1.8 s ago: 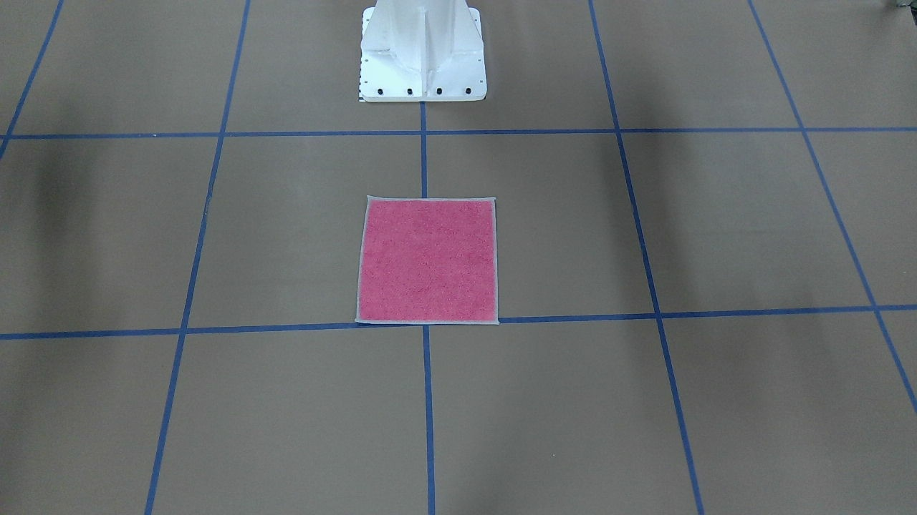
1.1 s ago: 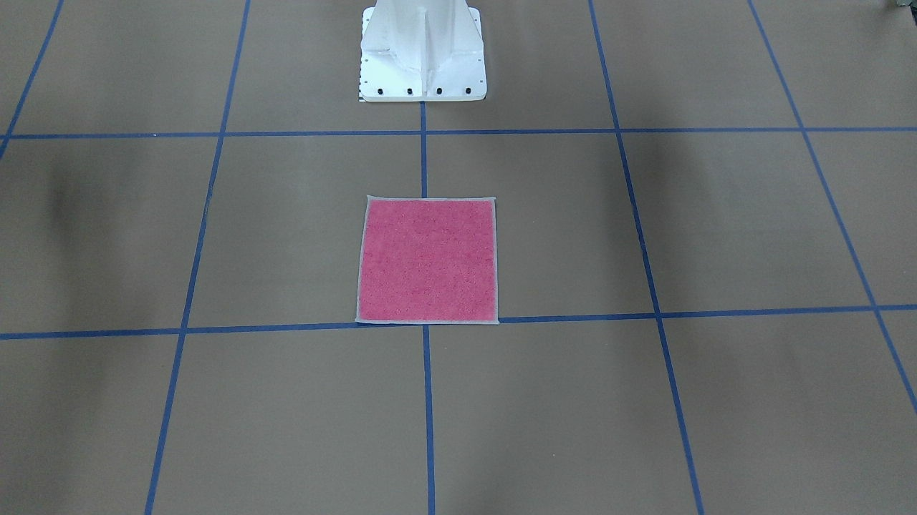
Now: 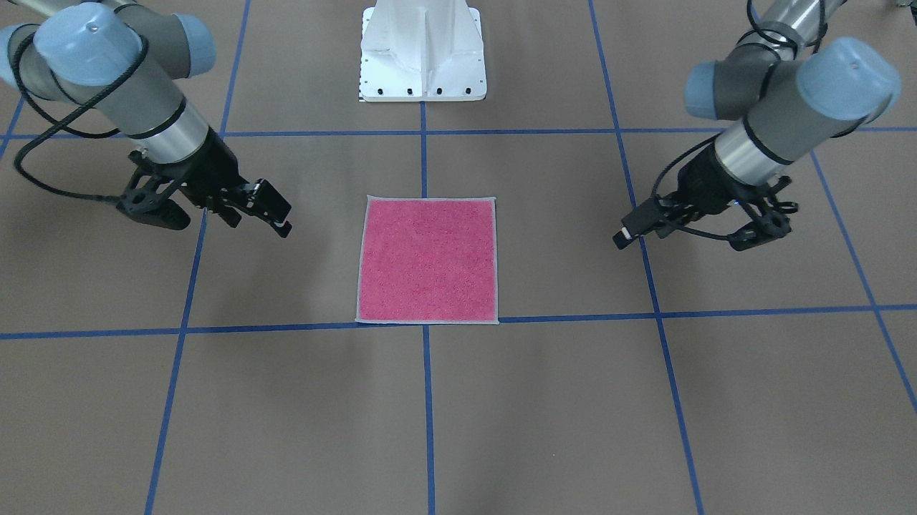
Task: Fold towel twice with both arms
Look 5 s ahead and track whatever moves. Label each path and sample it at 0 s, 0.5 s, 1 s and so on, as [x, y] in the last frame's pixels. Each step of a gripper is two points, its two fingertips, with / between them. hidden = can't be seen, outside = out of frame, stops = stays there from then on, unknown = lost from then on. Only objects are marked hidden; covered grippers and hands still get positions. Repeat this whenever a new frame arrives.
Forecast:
robot's left gripper: [664, 237]/[626, 245] [560, 230]/[525, 244] [500, 213]/[466, 222] [500, 209]/[467, 217] [498, 205]/[466, 213] [495, 209]/[469, 216] [494, 211]/[472, 216] [501, 210]/[479, 215] [499, 208]/[476, 213] [496, 207]/[473, 212] [490, 208]/[472, 212]
robot's right gripper: [284, 234]/[238, 225] [344, 222]/[306, 208] [371, 212]/[340, 197] [384, 198]/[360, 183] stops

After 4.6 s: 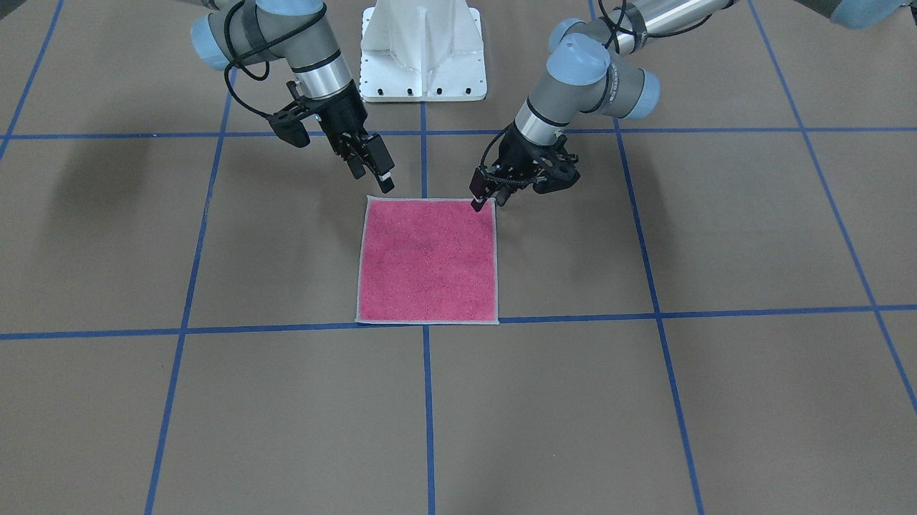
robot's right gripper: [388, 192]/[362, 178] [388, 192]/[362, 178] [388, 192]/[362, 178] [386, 193]/[360, 179] [381, 196]/[354, 181] [381, 199]/[356, 185] [380, 198]/[371, 192] [379, 198]/[368, 192] [378, 201]/[365, 194] [375, 202]/[369, 198] [372, 200]/[372, 200]

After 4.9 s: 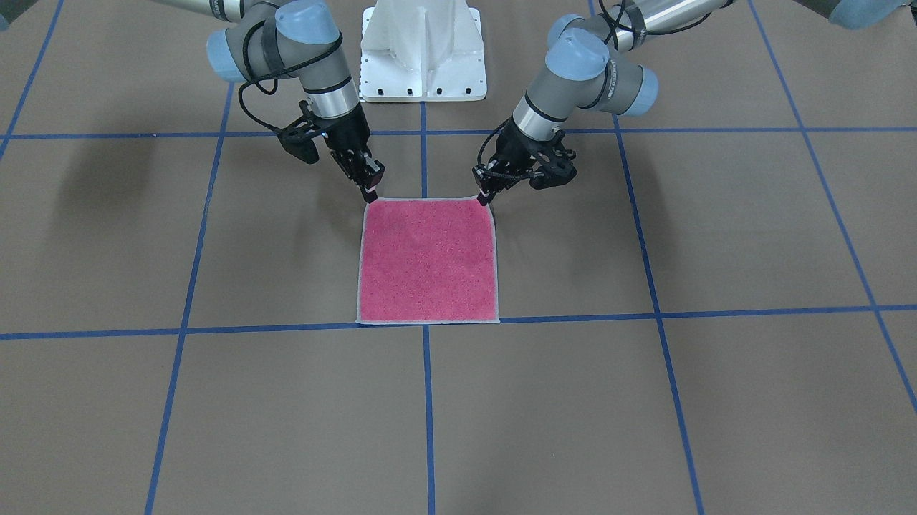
pink and grey towel: [428, 260] [426, 245] [424, 233] [426, 244] [427, 254] [427, 258] stops
robot's left gripper: [480, 207]/[480, 207] [472, 186]/[472, 186] [469, 172]/[468, 172] [472, 200]/[471, 200] [480, 221]/[480, 221] [485, 237]/[484, 237] [489, 246]/[489, 246] [487, 249]/[487, 249] [481, 257]/[481, 257] [490, 262]/[483, 264] [516, 266]/[486, 277]
robot's right gripper: [372, 200]/[372, 200] [369, 187]/[369, 187] [363, 174]/[363, 174] [364, 205]/[364, 205] [359, 229]/[359, 229] [356, 248]/[356, 248] [355, 255]/[355, 255] [357, 257]/[357, 257] [354, 261]/[354, 261] [365, 276]/[356, 271] [373, 300]/[335, 279]

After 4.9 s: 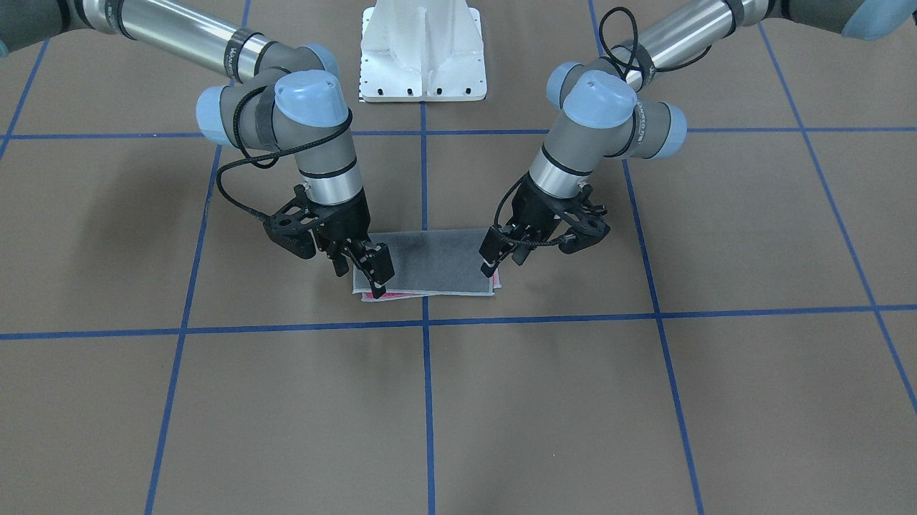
robot's left gripper: [515, 267]/[486, 277] [516, 253]/[481, 265] [504, 244]/[468, 256] [507, 243]/[474, 255] [497, 238]/[470, 249] [489, 234]/[466, 243] [485, 232]/[468, 239] [488, 231]/[469, 241] [489, 231]/[473, 244] [492, 235]/[479, 250] [490, 239]/[480, 249]
robot's right gripper: [376, 297]/[341, 276] [329, 315]/[282, 299] [224, 333]/[162, 332] [176, 339]/[109, 343] stops

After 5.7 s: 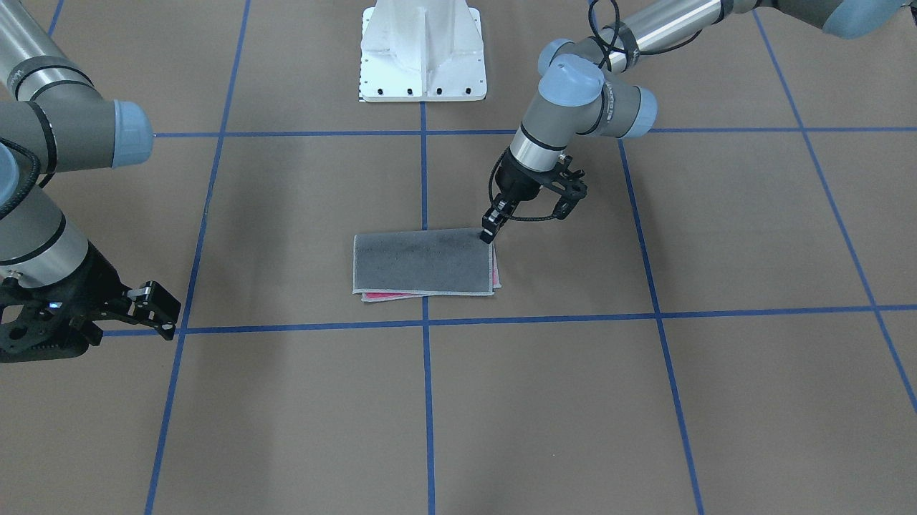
pink and grey towel: [426, 263] [452, 261] [479, 260] [484, 260] [471, 260] [462, 257] stops
robot's left gripper: [484, 244]/[484, 244] [506, 259]/[506, 259] [549, 245]/[549, 245] [530, 246]/[529, 247] [473, 250]/[472, 250] [435, 232]/[435, 232] [434, 232]/[424, 233] [452, 230]/[413, 233] [539, 216]/[490, 217] [696, 211]/[641, 206] [876, 194]/[815, 183]
robot's right gripper: [170, 334]/[103, 338] [168, 332]/[101, 337] [168, 332]/[101, 337] [168, 332]/[102, 337] [169, 333]/[102, 337] [169, 332]/[102, 337] [168, 332]/[102, 337] [162, 333]/[95, 337] [41, 338]/outside outside outside

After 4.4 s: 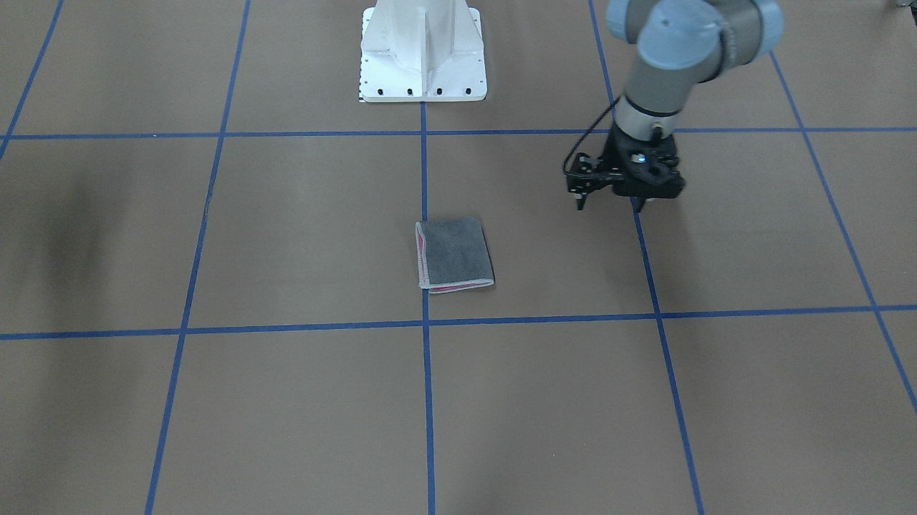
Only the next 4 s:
robot's left gripper: [653, 211]/[599, 208] [825, 202]/[766, 193] outside/[909, 158] outside outside stops

